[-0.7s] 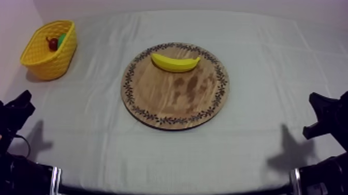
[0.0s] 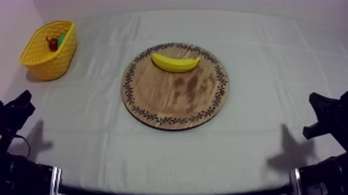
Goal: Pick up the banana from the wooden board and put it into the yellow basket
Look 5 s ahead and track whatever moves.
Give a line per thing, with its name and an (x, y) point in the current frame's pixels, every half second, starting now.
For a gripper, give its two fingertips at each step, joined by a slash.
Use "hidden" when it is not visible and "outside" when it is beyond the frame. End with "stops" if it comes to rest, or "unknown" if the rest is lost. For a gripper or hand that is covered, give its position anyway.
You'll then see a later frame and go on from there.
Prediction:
robot's left gripper: (28, 94)/(28, 94) (28, 94)/(28, 94) (28, 94)/(28, 94) (28, 94)/(28, 94) (26, 88)/(26, 88) (20, 40)/(20, 40) outside outside (149, 27)/(149, 27) (151, 34)/(161, 56) (156, 46)/(166, 70)

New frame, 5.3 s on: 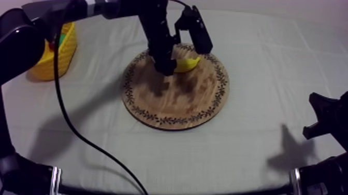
yellow banana: (176, 64) (175, 63) (172, 67) (134, 37) (63, 3) (38, 18) (45, 50) (51, 51) stops
robot's left gripper: (158, 49)/(167, 71) (165, 56)/(172, 76) (169, 64)/(172, 73) (137, 29)/(142, 36) outside (34, 12)/(42, 13) (26, 22)/(44, 24) (12, 3)/(27, 1) (2, 9)/(4, 8) (9, 64)/(9, 64) (28, 92)/(28, 92)

